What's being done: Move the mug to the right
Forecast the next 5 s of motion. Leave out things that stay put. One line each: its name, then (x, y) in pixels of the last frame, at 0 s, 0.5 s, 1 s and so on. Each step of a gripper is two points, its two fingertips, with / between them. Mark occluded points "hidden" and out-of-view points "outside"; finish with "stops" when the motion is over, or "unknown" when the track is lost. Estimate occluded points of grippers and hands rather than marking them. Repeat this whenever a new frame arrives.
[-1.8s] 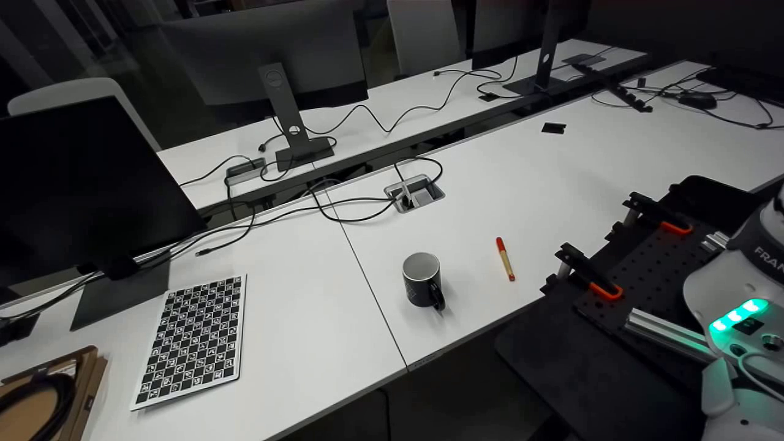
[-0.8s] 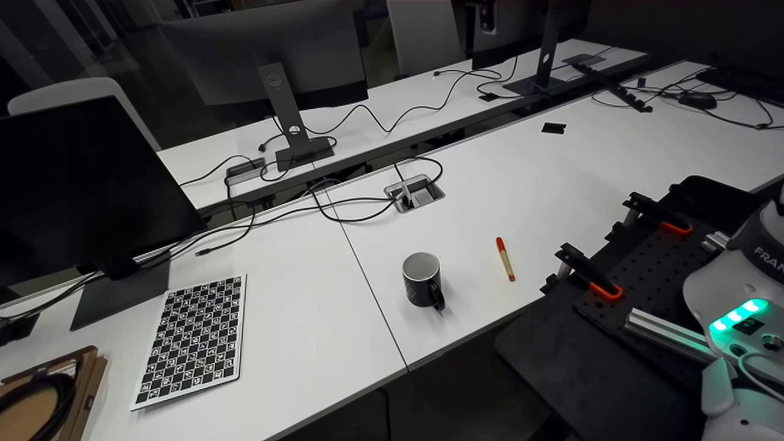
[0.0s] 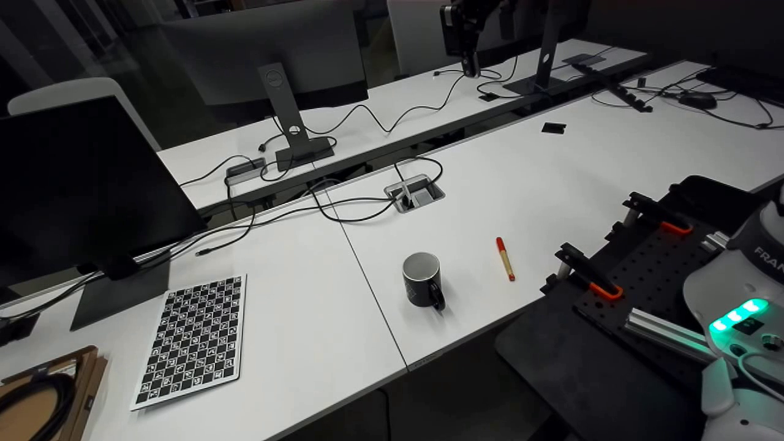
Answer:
gripper: (506, 38)/(473, 74) (473, 87)/(438, 112) (460, 140)/(427, 163) (457, 180)/(423, 204) (459, 205)/(425, 229) (461, 224)/(426, 245) (456, 226)/(420, 246) (453, 243)/(417, 260) (452, 252)/(416, 266) (450, 257)/(416, 268) (439, 265)/(424, 269)

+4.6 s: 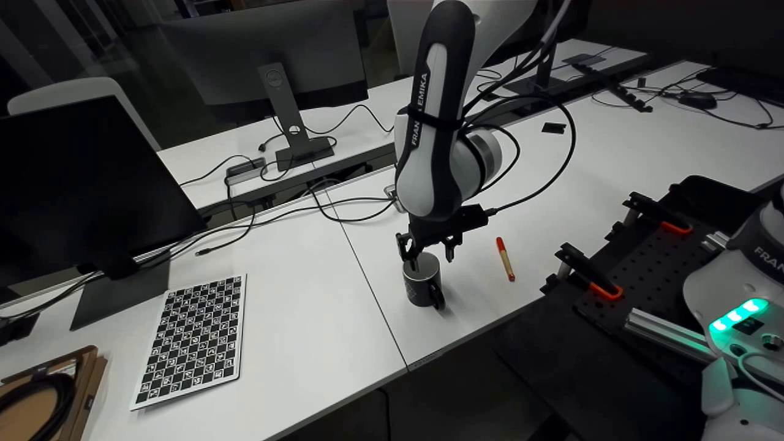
black mug: (423, 281) (420, 282) (415, 266) (410, 250) (408, 228) (421, 211) (421, 213) (443, 197) (460, 186) (476, 177) (492, 172)
gripper: (448, 259)/(417, 269) (437, 265)/(427, 268) (432, 267)/(429, 268) (422, 257)/(418, 258) (425, 217)/(421, 218) (438, 199)/(435, 200) (437, 201)/(434, 202) (458, 189)/(455, 190) (478, 173)/(475, 173) (491, 170)/(488, 170) (510, 168)/(507, 167)

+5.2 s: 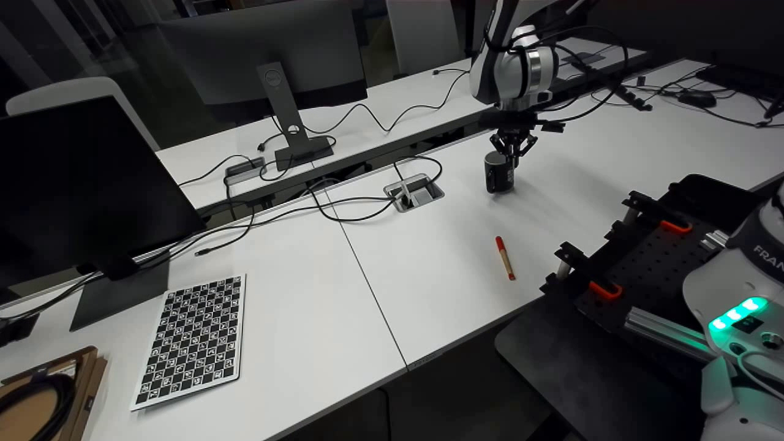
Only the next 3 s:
gripper: (516, 168)/(513, 168) (522, 170)/(520, 170) (526, 181)/(512, 179) (531, 174)/(502, 171) (532, 143)/(503, 137) (523, 126)/(491, 120) (504, 131)/(470, 131)

